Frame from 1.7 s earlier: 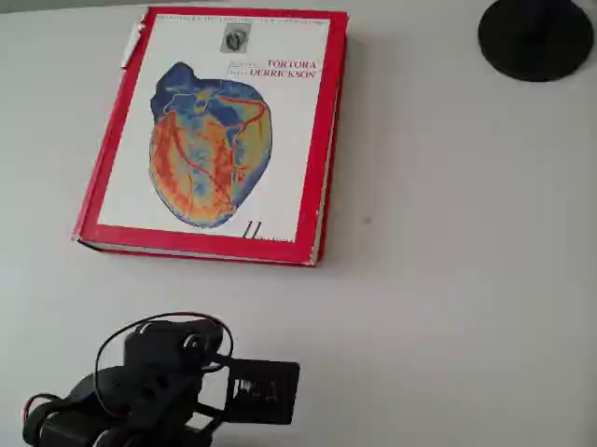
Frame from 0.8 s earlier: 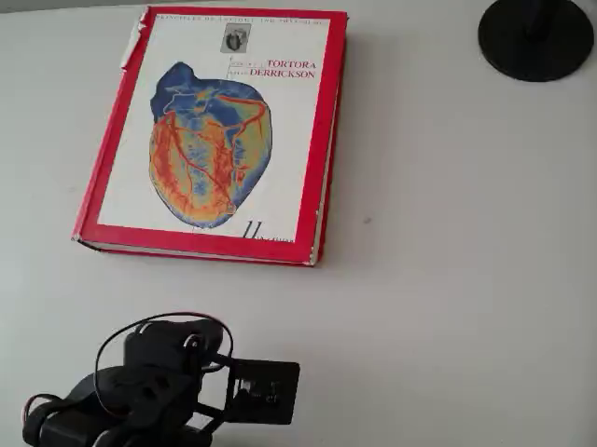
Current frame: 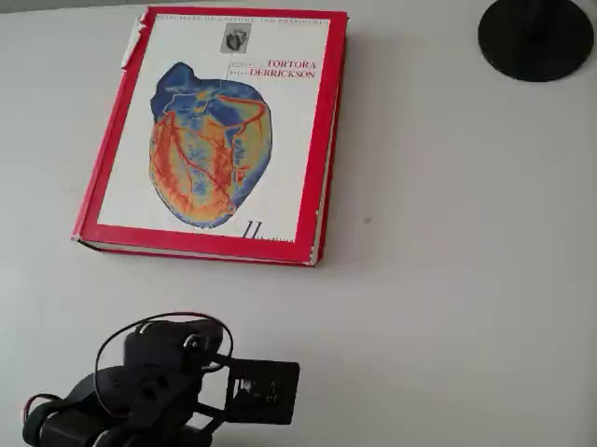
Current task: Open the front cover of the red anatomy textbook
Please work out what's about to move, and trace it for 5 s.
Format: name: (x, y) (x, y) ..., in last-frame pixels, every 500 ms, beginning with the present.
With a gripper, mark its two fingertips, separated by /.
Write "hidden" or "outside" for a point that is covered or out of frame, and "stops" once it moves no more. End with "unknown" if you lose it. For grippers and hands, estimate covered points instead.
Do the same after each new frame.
red anatomy textbook's front cover: (217, 130) (217, 130) (217, 130) (217, 130) (217, 130) (216, 128) (174, 118) (121, 106) (69, 98) (50, 102) (47, 115)
black robot gripper: (216, 325)/(214, 341) (249, 278)/(252, 310) (265, 247)/(273, 286) (274, 232)/(283, 272) (283, 223)/(291, 265) (280, 216)/(288, 258) outside outside outside outside outside

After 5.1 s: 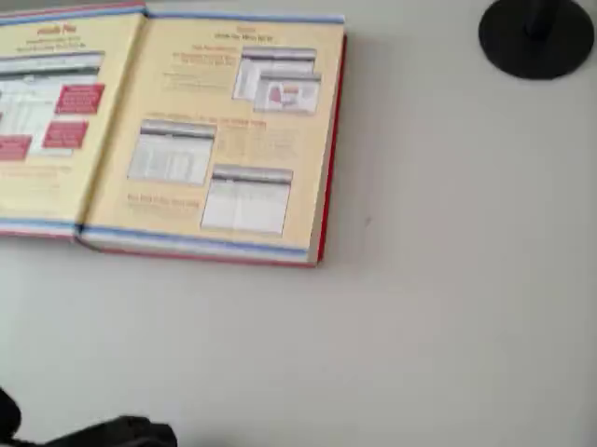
black robot gripper: outside (15, 43)/(7, 61) (186, 272)/(185, 287) (214, 309)/(211, 323) (225, 323)/(222, 338) stops

